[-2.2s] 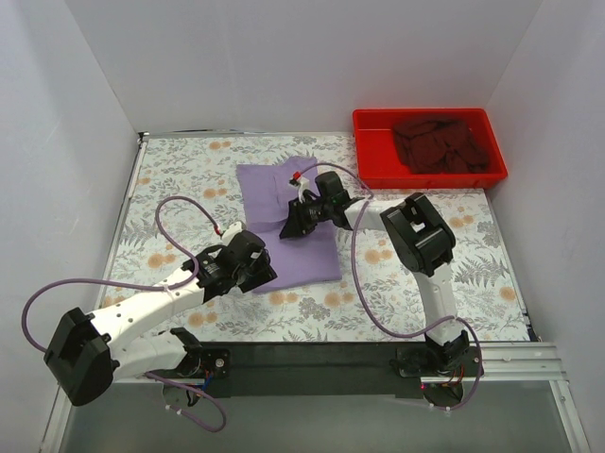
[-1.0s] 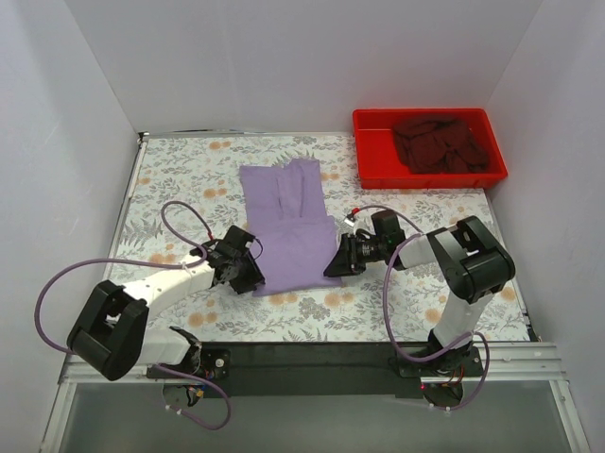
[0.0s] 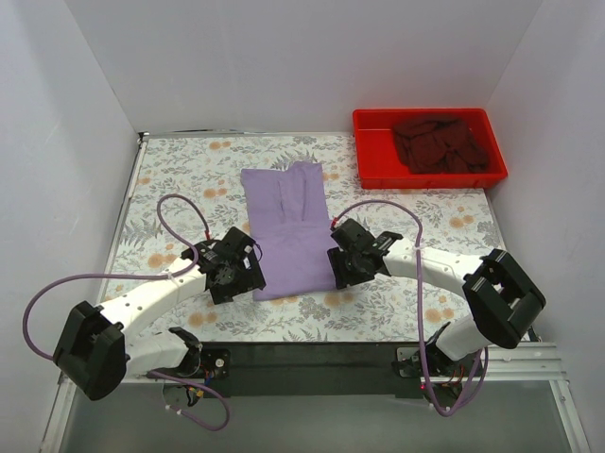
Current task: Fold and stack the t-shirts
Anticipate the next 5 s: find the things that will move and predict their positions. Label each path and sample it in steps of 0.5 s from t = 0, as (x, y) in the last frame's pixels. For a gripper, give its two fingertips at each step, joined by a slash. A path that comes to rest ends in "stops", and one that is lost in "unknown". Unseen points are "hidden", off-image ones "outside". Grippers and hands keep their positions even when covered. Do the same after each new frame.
purple t-shirt: (292, 231) (292, 231) (292, 231) (292, 231) (292, 231) (296, 246) (303, 278) (305, 281) (306, 267) (303, 259) (302, 257)
robot's left gripper: (240, 303)/(256, 279) (244, 302)/(260, 280) (244, 303)/(261, 281) (247, 306)/(262, 289) (255, 301)/(263, 292) (265, 297)/(265, 297) (266, 378)/(266, 378) (267, 298)/(267, 298) (259, 253)/(259, 253) (256, 233)/(256, 233) (251, 234)/(253, 229)
robot's right gripper: (337, 286)/(353, 281) (334, 288)/(350, 284) (336, 288)/(343, 286) (337, 288)/(337, 288) (334, 288)/(334, 288) (334, 291)/(334, 291) (358, 363)/(358, 363) (354, 291)/(354, 291) (347, 244)/(347, 244) (340, 221)/(340, 221) (334, 216)/(338, 215)

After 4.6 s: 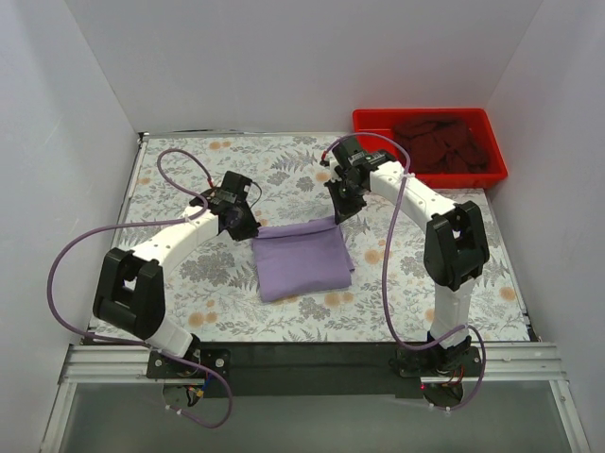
purple t-shirt: (302, 259) (302, 257) (301, 254) (298, 251) (297, 249) (296, 248) (294, 249) (293, 250) (293, 250) (295, 250) (341, 240)
robot's left gripper: (256, 232)/(256, 232) (245, 236)/(252, 223) (258, 231)/(262, 222) (257, 222)/(258, 213) (245, 224)/(252, 200) (254, 285)/(264, 262) (253, 281)/(262, 258) (246, 271)/(257, 248) (235, 240)/(249, 219) (225, 238)/(239, 218) (216, 234)/(229, 213)
robot's right gripper: (339, 220)/(339, 220) (336, 212)/(344, 210) (323, 217)/(332, 214) (317, 215)/(323, 216) (332, 222)/(344, 221) (340, 261)/(352, 260) (324, 266)/(336, 265) (327, 248)/(343, 247) (326, 256)/(346, 255) (328, 259)/(334, 258) (369, 243)/(369, 243)

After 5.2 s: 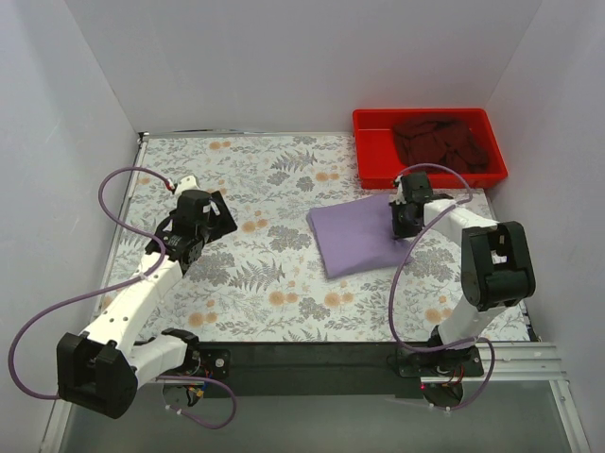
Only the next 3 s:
purple t-shirt: (360, 235) (430, 224) (458, 222) (464, 222) stops
robot's left gripper: (215, 234)/(228, 213) (214, 236)/(227, 214) (218, 240)/(230, 219) (218, 241)/(230, 219) (215, 237)/(227, 213) (186, 234)/(192, 207) (185, 244)/(191, 215)
robot's right gripper: (397, 236)/(397, 236) (467, 228)/(467, 228) (503, 225)/(504, 225) (501, 214)/(518, 218) (487, 169)/(528, 184) (468, 223)/(511, 233) (463, 237)/(504, 245)

